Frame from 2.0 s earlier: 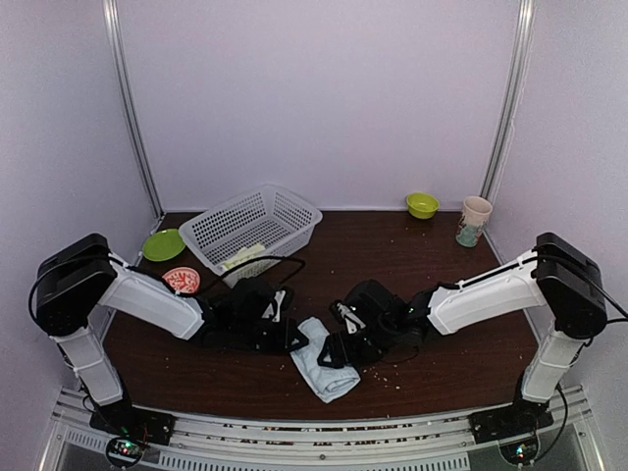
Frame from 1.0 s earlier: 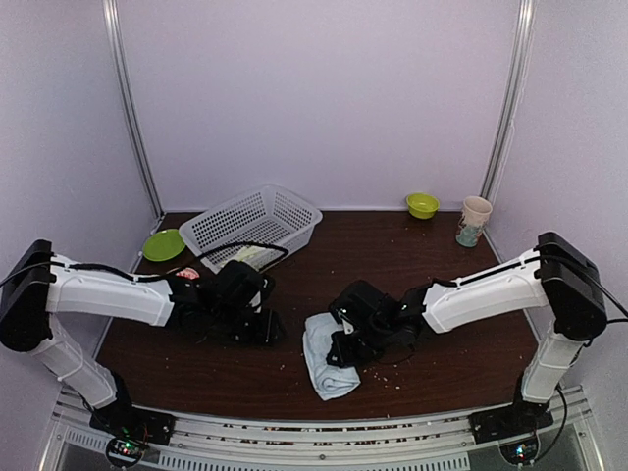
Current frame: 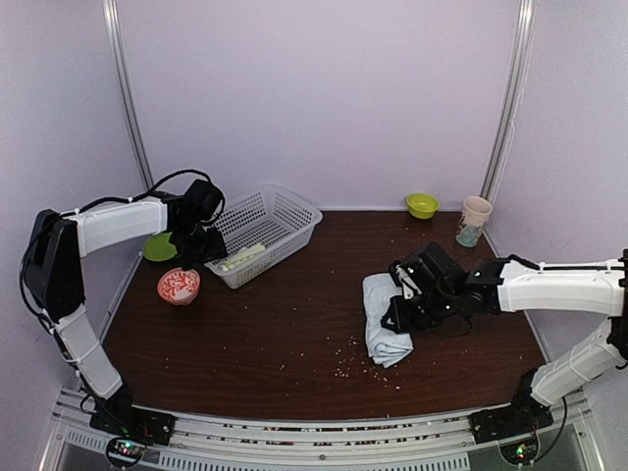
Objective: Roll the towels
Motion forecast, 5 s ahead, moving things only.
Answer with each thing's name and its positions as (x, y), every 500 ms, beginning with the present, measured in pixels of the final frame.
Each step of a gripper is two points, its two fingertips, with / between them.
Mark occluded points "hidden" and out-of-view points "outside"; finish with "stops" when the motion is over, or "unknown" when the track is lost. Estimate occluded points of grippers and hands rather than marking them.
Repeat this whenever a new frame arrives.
light blue towel: (387, 320) (390, 312) (388, 295) (387, 278) (349, 297) (321, 303) (311, 317) (309, 320) (311, 318) (324, 316) (328, 313)
white plastic basket: (251, 235) (284, 245) (300, 267) (316, 288) (326, 312) (331, 321) (335, 322) stops
rolled yellow towel: (242, 258) (257, 265) (272, 288) (287, 310) (287, 333) (288, 340) (290, 341) (290, 341) (290, 341) (295, 340) (297, 339)
robot's left gripper: (197, 265)/(221, 257) (217, 264)/(223, 262) (233, 273)/(239, 271) (243, 296)/(249, 296) (245, 313)/(251, 314) (245, 314)/(251, 315) (250, 314)/(256, 315) (250, 314)/(256, 315) (251, 314)/(256, 315) (254, 313)/(259, 314) (256, 312)/(261, 314)
robot's right gripper: (385, 322)/(389, 322) (388, 315)/(392, 315) (389, 296)/(394, 296) (385, 281)/(388, 280) (348, 301)/(351, 299) (320, 301)/(322, 298) (315, 322)/(317, 319) (313, 325)/(315, 321) (308, 327)/(319, 313) (302, 301)/(315, 287) (311, 300)/(325, 288)

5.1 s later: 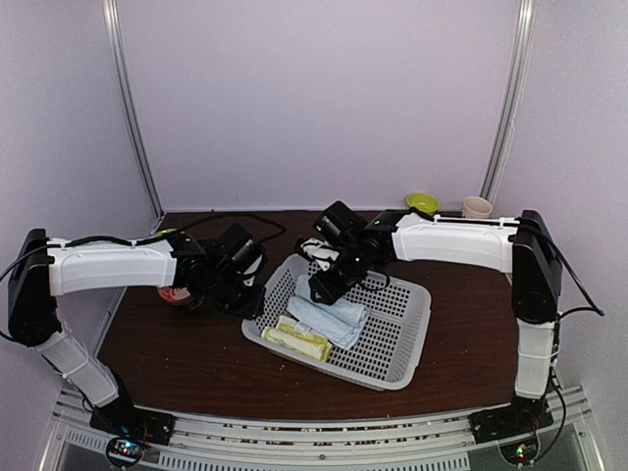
light blue towel: (328, 312) (329, 312) (329, 316) (331, 317) (335, 315) (334, 315) (332, 316) (330, 318) (318, 327) stops
robot's right gripper: (315, 297)/(329, 286) (314, 276)/(321, 271) (307, 311)/(313, 306) (304, 329)/(311, 323) (301, 320)/(313, 310) (326, 283)/(340, 276) (328, 308)/(342, 299) (325, 312)/(327, 311) (311, 322)/(312, 321) (309, 323)/(320, 315) (308, 298)/(327, 287)

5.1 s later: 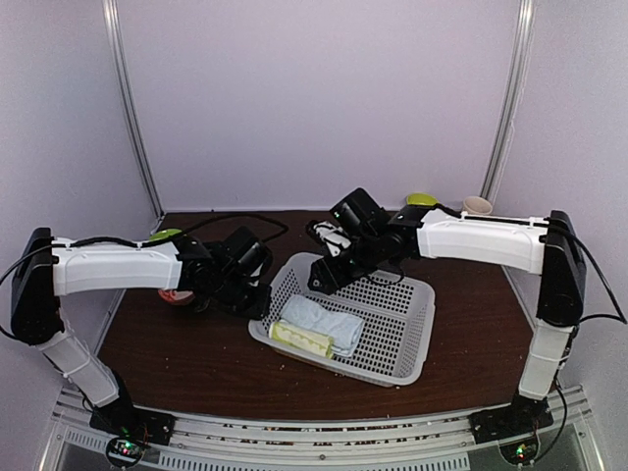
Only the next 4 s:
light blue towel: (323, 325) (327, 311) (330, 295) (330, 293) (330, 293) (330, 293) (328, 293) (322, 291) (316, 289)
white plastic basket: (344, 318) (351, 301) (355, 281) (355, 280) (355, 280) (355, 280) (353, 279) (347, 278) (340, 277)
rolled yellow towel: (301, 339) (312, 325) (322, 309) (323, 307) (323, 307) (323, 307) (320, 307) (314, 305) (307, 303)
robot's left gripper: (261, 313)/(267, 314) (271, 308)/(277, 308) (278, 298)/(284, 297) (243, 300)/(284, 293) (206, 275)/(247, 274) (186, 262)/(225, 267) (186, 271)/(224, 278) (187, 273)/(226, 279) (150, 237)/(189, 235)
robot's right gripper: (311, 285)/(331, 275) (384, 247)/(409, 244) (427, 264)/(465, 270) (444, 261)/(480, 271) (438, 284)/(471, 292) (425, 283)/(452, 303) (391, 275)/(413, 295) (408, 268)/(436, 285) (500, 220)/(529, 243)

